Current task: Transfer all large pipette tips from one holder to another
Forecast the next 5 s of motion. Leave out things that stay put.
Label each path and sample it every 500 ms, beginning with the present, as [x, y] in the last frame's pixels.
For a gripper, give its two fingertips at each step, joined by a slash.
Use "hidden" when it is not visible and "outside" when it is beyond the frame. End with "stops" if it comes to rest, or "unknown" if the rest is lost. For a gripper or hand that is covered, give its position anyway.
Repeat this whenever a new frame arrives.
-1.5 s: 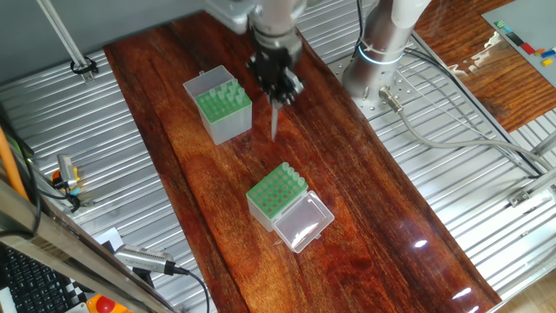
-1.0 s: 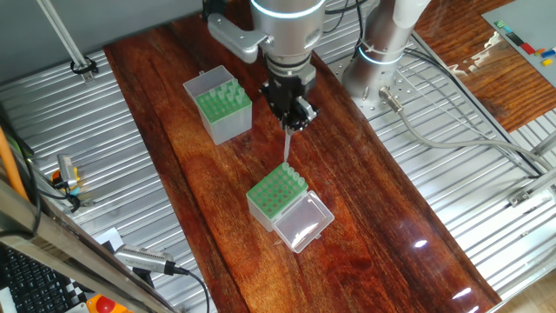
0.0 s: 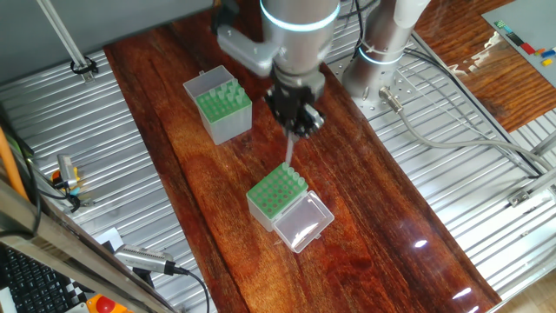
clear large pipette tip: [289, 150] [293, 156] [297, 162] [299, 166] [300, 166] [299, 167] stops
gripper: [296, 141]/[292, 138] [300, 153]/[297, 150] [300, 155]/[297, 152] [305, 153]/[302, 151] [305, 155]/[301, 153] stops

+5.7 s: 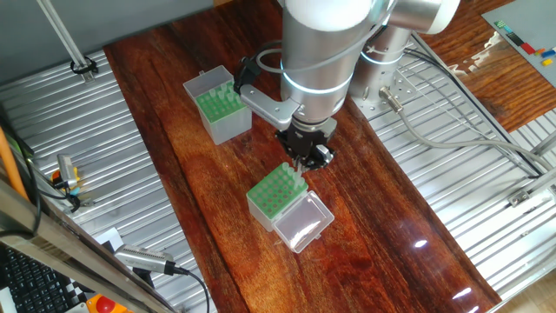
clear large pipette tip: [298, 175] [293, 183] [292, 186] [292, 189] [292, 191] stops
gripper: [303, 166]/[300, 163] [301, 172]/[297, 170] [301, 174]/[297, 171] [306, 173]/[291, 163] [302, 170]/[294, 166] [301, 169]/[293, 164] [280, 134]/[273, 130] [277, 135]/[270, 131] [264, 123]/[258, 118] [244, 100]/[239, 95] [240, 96]/[236, 91]

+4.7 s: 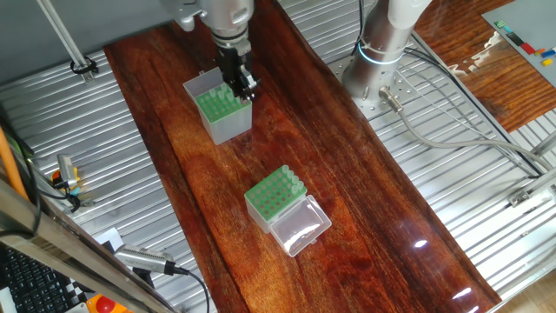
gripper: [243, 100]/[238, 95] [230, 87]/[227, 83] [222, 82]/[218, 77] [220, 82]/[217, 77] [211, 81]/[208, 75] [212, 80]/[209, 74] [212, 84]/[209, 79] [212, 86]/[209, 81] [211, 88]/[208, 83] [210, 93]/[207, 87] [211, 94]/[209, 88]

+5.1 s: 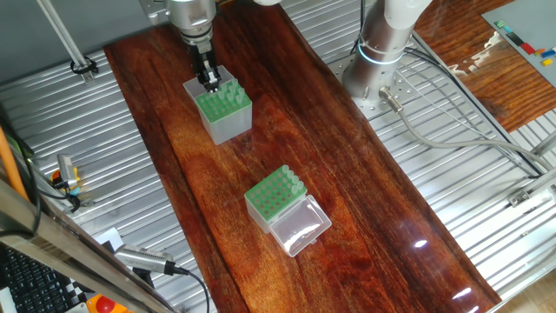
clear large pipette tip: [216, 106] [216, 106] [217, 106] [217, 106] [217, 102] [217, 91] [217, 84] [216, 82] [216, 82] [223, 67] [223, 68]
gripper: [211, 94]/[208, 88] [211, 93]/[208, 88] [212, 95]/[209, 90] [212, 94]/[210, 92] [211, 91]/[210, 89] [213, 79]/[211, 77] [212, 67]/[211, 65] [212, 67]/[211, 65] [212, 67]/[210, 65] [220, 52]/[218, 50] [220, 52]/[218, 49]

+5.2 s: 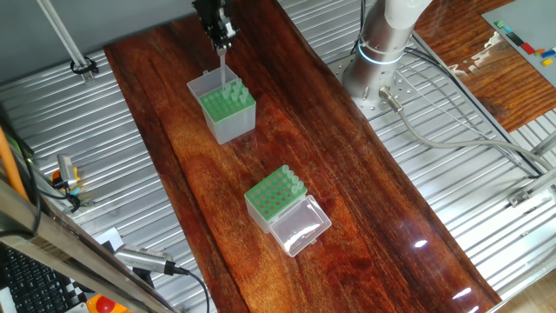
clear large pipette tip: [223, 68] [225, 72] [228, 80] [234, 92] [242, 105] [255, 123] [263, 133] [273, 147] [277, 154] [281, 161] [286, 167]
gripper: [220, 52]/[218, 49] [220, 52]/[218, 50] [226, 70]/[223, 68] [234, 85]/[232, 83] [234, 85]/[232, 83] [255, 111]/[252, 109] [259, 116]/[256, 113] [271, 132]/[268, 129] [275, 137]/[272, 134] [280, 145]/[277, 143] [286, 153]/[283, 151]

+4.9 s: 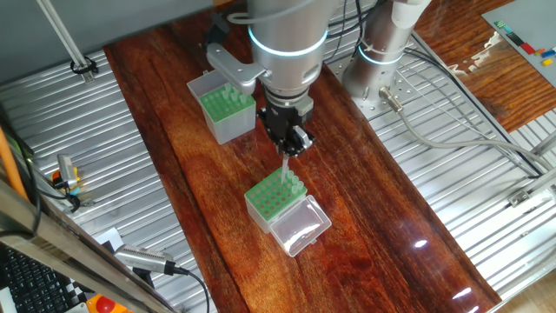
clear large pipette tip: [285, 167] [288, 169] [290, 170] [293, 171] [292, 174] [288, 179] [288, 183] [287, 187] stops
gripper: [286, 153]/[283, 151] [290, 155]/[288, 153] [293, 155]/[290, 153] [295, 156]/[292, 154] [294, 160]/[291, 157] [291, 166]/[288, 163] [294, 167]/[286, 160] [297, 162]/[279, 149] [291, 160]/[284, 155] [288, 158]/[282, 152] [267, 124]/[262, 119]

